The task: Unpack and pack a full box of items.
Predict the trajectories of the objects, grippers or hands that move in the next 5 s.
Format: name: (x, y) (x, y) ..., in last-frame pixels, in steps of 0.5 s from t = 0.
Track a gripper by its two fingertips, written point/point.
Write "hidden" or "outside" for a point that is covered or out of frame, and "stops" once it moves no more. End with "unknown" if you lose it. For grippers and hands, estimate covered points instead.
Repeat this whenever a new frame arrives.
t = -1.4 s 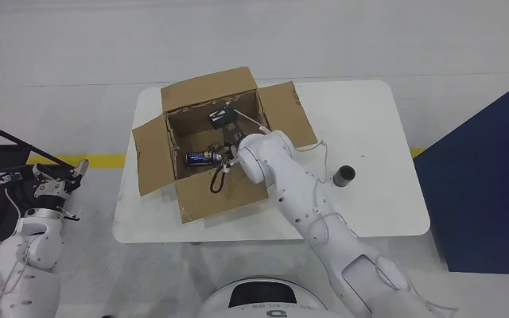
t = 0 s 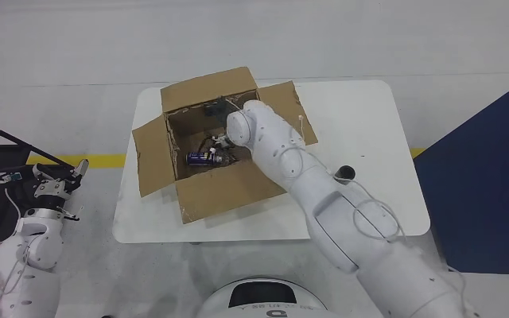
long metal rod: hidden hidden hidden (335, 149) (364, 175) (359, 180) (357, 181) (352, 181) stops
robot's right gripper: (220, 145)/(220, 144) (210, 134)/(211, 133) (269, 139)/(269, 139) (332, 149)/(332, 149) (369, 177)/(369, 178) (358, 177)/(358, 178) (355, 177)/(358, 182) (357, 175)/(363, 185) (329, 142)/(342, 147) (270, 145)/(289, 145) (251, 164)/(268, 159)

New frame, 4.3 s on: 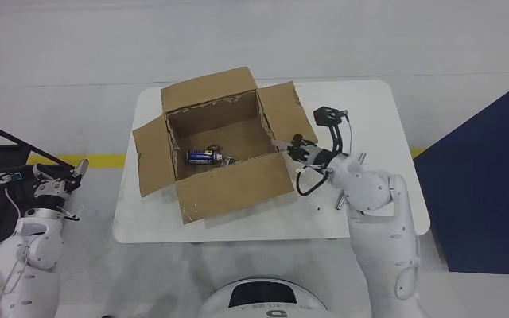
open cardboard box: (223, 142) (219, 143) (212, 144) stops
robot's right gripper: (275, 140)/(293, 141) (262, 157)/(277, 155) (247, 162)/(274, 150) (222, 145)/(258, 126) (201, 158)/(235, 130) (193, 173)/(217, 138) (198, 182)/(220, 148) (205, 169)/(223, 147) (202, 146)/(202, 145) (193, 161)/(218, 131) (205, 168)/(228, 150)

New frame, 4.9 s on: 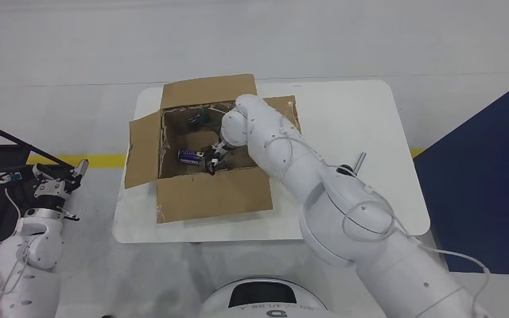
short silver metal part: (219, 165) (220, 163) (220, 163) (220, 162) (215, 155) (207, 144) (213, 138) (255, 128) (318, 141) (336, 142) (329, 145)
robot's right gripper: (202, 167)/(228, 145) (212, 167)/(226, 158) (206, 170)/(238, 151) (212, 168)/(228, 159) (210, 147)/(221, 141) (202, 139)/(213, 131) (206, 142)/(217, 132) (251, 131)/(265, 124) (319, 144)/(331, 145) (333, 137)/(344, 143) (328, 144)/(338, 150)

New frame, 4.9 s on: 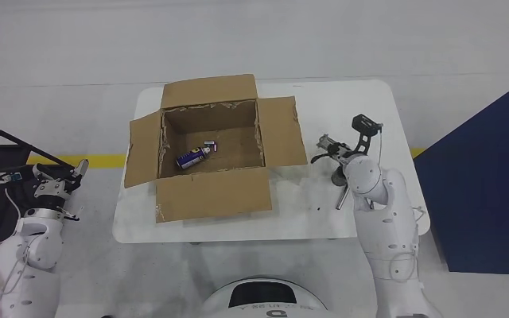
short silver metal part: (328, 145) (333, 149) (339, 149) (345, 149) (350, 145) (359, 140) (364, 138) (360, 140) (352, 144) (349, 148) (352, 145)
robot's left gripper: (40, 167)/(87, 161) (40, 167)/(87, 161) (40, 167)/(87, 161) (40, 167)/(87, 161) (40, 167)/(87, 161) (40, 167)/(87, 161) (40, 167)/(87, 161) (40, 167)/(87, 161) (40, 167)/(87, 161) (45, 140)/(110, 154) (59, 146)/(120, 158)
robot's right gripper: (327, 142)/(337, 148) (333, 146)/(343, 153) (346, 145)/(356, 152) (345, 144)/(356, 152) (342, 142)/(364, 157) (345, 135)/(370, 155) (339, 131)/(372, 157) (305, 120)/(338, 137) (278, 116)/(313, 122) (270, 125)/(306, 124) (244, 125)/(285, 116)

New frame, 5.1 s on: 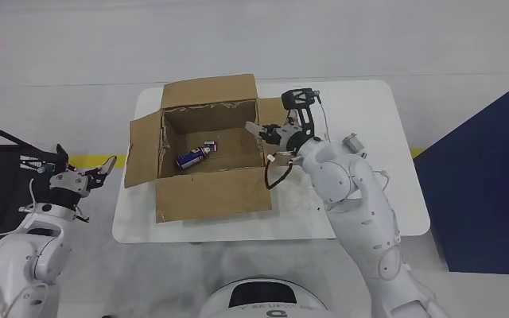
short silver metal part: (353, 144) (362, 139) (362, 139) (355, 143) (349, 148) (351, 146) (359, 141) (362, 139) (357, 142) (353, 144) (350, 146)
blue spray can: (192, 157) (192, 157) (192, 158) (192, 164) (195, 169) (197, 174) (197, 177) (197, 177) (198, 177) (195, 174) (191, 169)
robot's left gripper: (55, 147)/(116, 158) (77, 143)/(135, 156) (96, 139)/(149, 153) (99, 140)/(151, 155) stops
robot's right gripper: (244, 125)/(284, 116) (195, 142)/(230, 116) (200, 168)/(231, 138) (198, 181)/(222, 148) (193, 164)/(222, 133) (198, 179)/(220, 146) (194, 189)/(210, 152) (195, 192)/(212, 155) (201, 184)/(215, 158) (211, 173)/(211, 173) (198, 166)/(204, 157)

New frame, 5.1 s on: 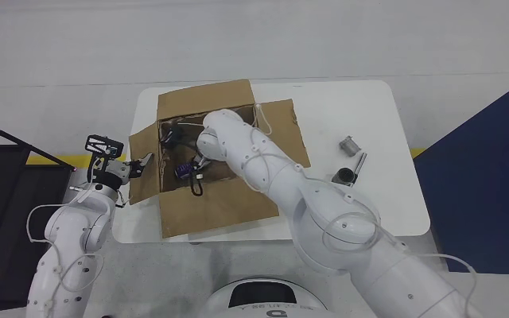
short silver metal part: (350, 146) (358, 142) (361, 139) (357, 142) (350, 146) hidden hidden hidden hidden hidden hidden
robot's left gripper: (101, 139)/(153, 155) (101, 139)/(153, 155) (104, 132)/(157, 150) (112, 126)/(165, 150) (115, 122)/(168, 146) (115, 122)/(168, 146) (115, 122)/(168, 146) (130, 121)/(177, 148) (126, 116)/(175, 141) (158, 139)/(190, 176) (155, 124)/(172, 170)
robot's right gripper: (192, 171)/(204, 154) (185, 180)/(208, 145) (170, 151)/(194, 115) (163, 138)/(191, 102) (162, 135)/(192, 100) (188, 96)/(224, 66) (211, 88)/(247, 64) (288, 88)/(314, 80) stops

